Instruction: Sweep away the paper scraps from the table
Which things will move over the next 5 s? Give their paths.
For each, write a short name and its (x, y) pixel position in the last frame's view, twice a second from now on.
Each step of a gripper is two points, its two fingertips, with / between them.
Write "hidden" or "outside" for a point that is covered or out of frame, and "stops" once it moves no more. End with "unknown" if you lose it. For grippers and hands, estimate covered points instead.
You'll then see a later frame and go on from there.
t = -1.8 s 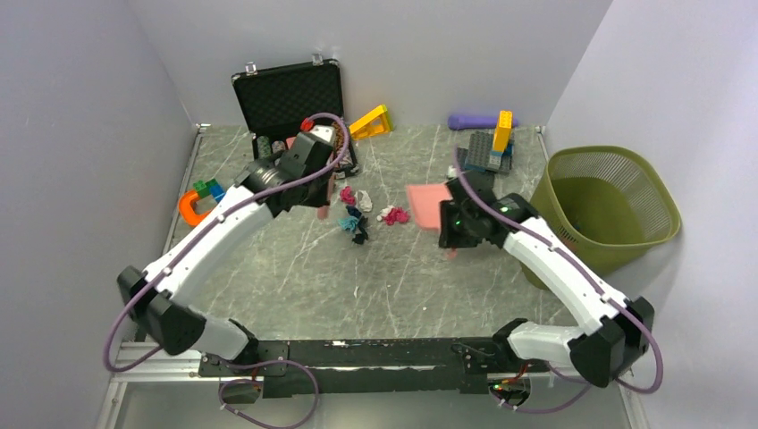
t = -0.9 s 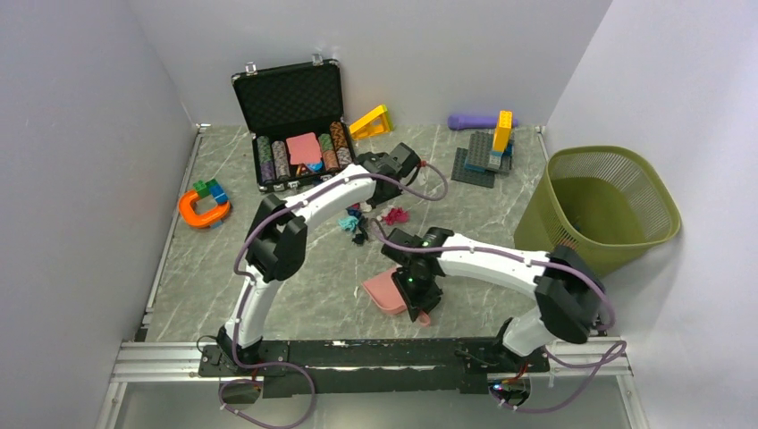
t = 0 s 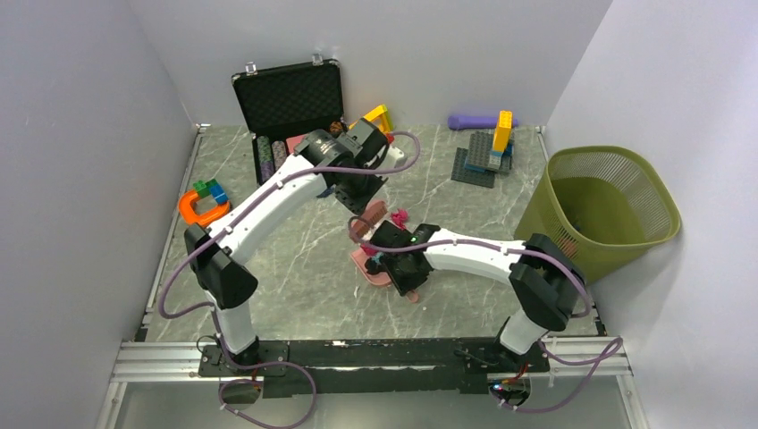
pink dustpan: (375, 267) (393, 271) (398, 277) (393, 276) (383, 268) (389, 258) (405, 215) (496, 134) (558, 126) (580, 135) (591, 94)
pink hand brush: (370, 214) (382, 171) hidden (400, 214) (397, 215) (367, 197) (321, 194) (305, 209) (292, 221) (288, 228) (279, 223)
white paper scrap: (373, 230) (372, 229) (372, 229) (369, 238) (366, 241) (353, 243) stops
magenta paper scrap: (368, 249) (388, 251) (394, 257) (389, 257) (382, 253) (390, 245) (407, 205) (504, 128) hidden hidden hidden
magenta paper scrap: (400, 217) (400, 217) (399, 218) hidden hidden (398, 239) (412, 201) (521, 131) (562, 179) hidden hidden
light blue paper scrap: (378, 257) (396, 263) (400, 270) (394, 270) (386, 266) (392, 258) (408, 220) (495, 144) (563, 141) hidden hidden
black paper scrap: (373, 265) (389, 270) (394, 277) (388, 276) (380, 272) (387, 265) (400, 224) (483, 142) (551, 136) hidden hidden
robot's left gripper: (359, 211)/(360, 212) (370, 165)/(371, 166) (408, 190)/(408, 191) (392, 210)/(392, 211) (384, 221)/(385, 222) (354, 200)/(355, 201) (301, 196)/(302, 196) (291, 216)/(292, 216) (278, 230)/(279, 230) (275, 237)/(276, 237) (271, 232)/(272, 232)
robot's right gripper: (403, 292)/(411, 287) (417, 297)/(425, 293) (423, 310)/(431, 307) (412, 300)/(421, 297) (409, 297)/(417, 293) (413, 289)/(421, 285) (419, 263)/(428, 260) (477, 175)/(486, 179) (525, 149)/(525, 158) (549, 147)/(542, 153) (541, 124)/(544, 128)

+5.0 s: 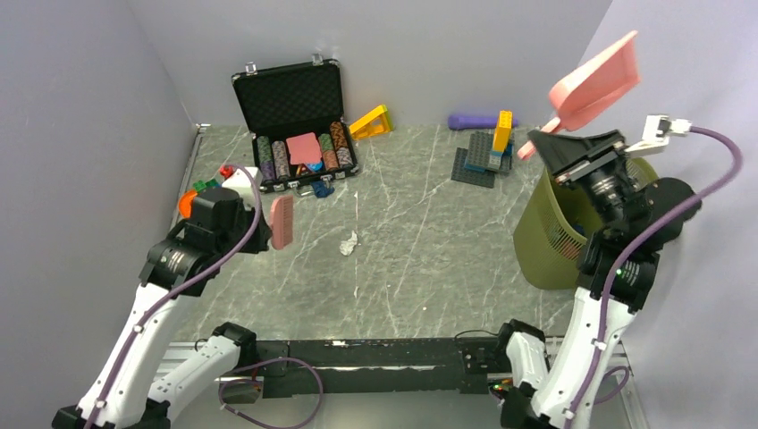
pink dustpan: (592, 90) (419, 169) (402, 239) (388, 273) (378, 285) (369, 282) (367, 277) (367, 276) (363, 278) (362, 275) (362, 268)
pink hand brush: (278, 223) (283, 202) hidden hidden (314, 213) (315, 208) (311, 210) (311, 211) (322, 210) (335, 214) (347, 228)
dark blue paper scrap: (322, 188) (322, 188) hidden hidden (346, 225) (346, 225) (346, 225) (346, 225) (346, 225) (347, 228) hidden
robot's left gripper: (269, 231)/(270, 231) (278, 200)/(279, 200) (302, 185)/(303, 185) (325, 205)/(326, 206) (317, 210)/(318, 211) (320, 201)/(321, 201) (315, 205)/(316, 205) (317, 203)/(318, 204) (330, 201)/(331, 202) (336, 206)/(337, 207) (348, 222)/(348, 223)
robot's right gripper: (534, 129)/(537, 132) (413, 213)/(421, 214) (422, 296)/(431, 293) (415, 301)/(423, 298) (407, 314)/(415, 309) (386, 312)/(412, 295) (397, 317)/(417, 302) (393, 306)/(408, 296) (397, 302)/(402, 298) (388, 302)/(394, 298) (389, 290)/(395, 285)

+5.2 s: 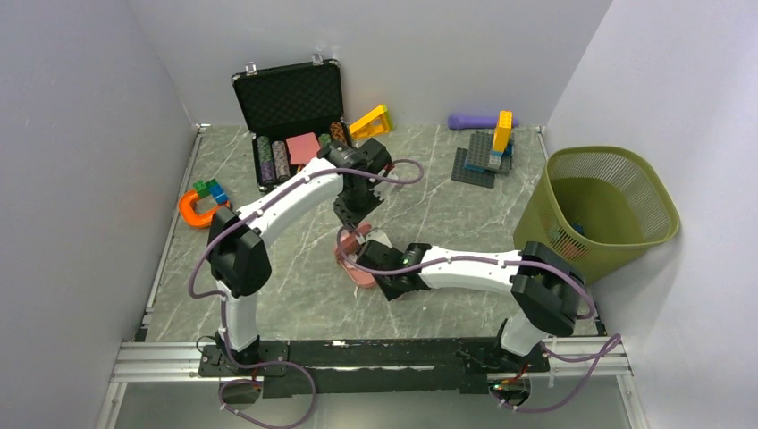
pink dustpan: (361, 265) (362, 278) (369, 237) (449, 164) (535, 116) (583, 141) (596, 141) (604, 116) (495, 125) (434, 160) (427, 196)
pink hand brush: (353, 237) (347, 233) (285, 216) (285, 234) (289, 243) (292, 243) stops
white paper scrap: hidden hidden (360, 246) (441, 176) (530, 132) (574, 157) hidden hidden hidden hidden hidden
dark blue paper scrap: hidden (366, 267) (374, 234) (455, 169) (543, 128) (584, 157) hidden hidden hidden hidden hidden
robot's left gripper: (351, 230)/(352, 231) (342, 224)/(343, 225) (277, 219)/(278, 219) (274, 249)/(275, 249) (282, 249)/(283, 249) stops
robot's right gripper: (389, 291)/(396, 286) (394, 300)/(400, 295) (392, 275)/(399, 272) (439, 185)/(447, 187) (516, 154)/(523, 160) (558, 164)/(560, 172) (550, 164)/(546, 171) (562, 149)/(559, 155) (518, 134)/(521, 139) (423, 210)/(430, 211) (429, 221)/(446, 220)

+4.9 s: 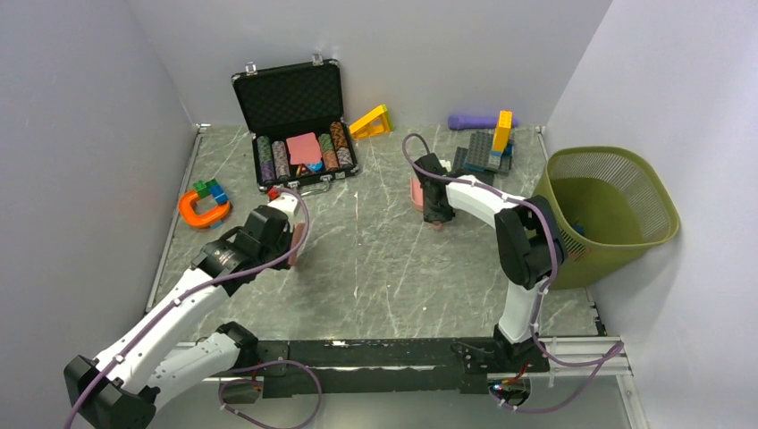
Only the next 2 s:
pink hand brush: (294, 245) (304, 246) (349, 224) (383, 225) (386, 229)
robot's left gripper: (285, 252)/(286, 252) (297, 251)/(298, 251) (342, 219)/(343, 219) (344, 218)/(369, 210) (286, 220)/(317, 219)
robot's right gripper: (433, 221)/(442, 220) (424, 222)/(454, 220) (429, 218)/(459, 218) (430, 221)/(460, 221) (438, 211)/(469, 212)

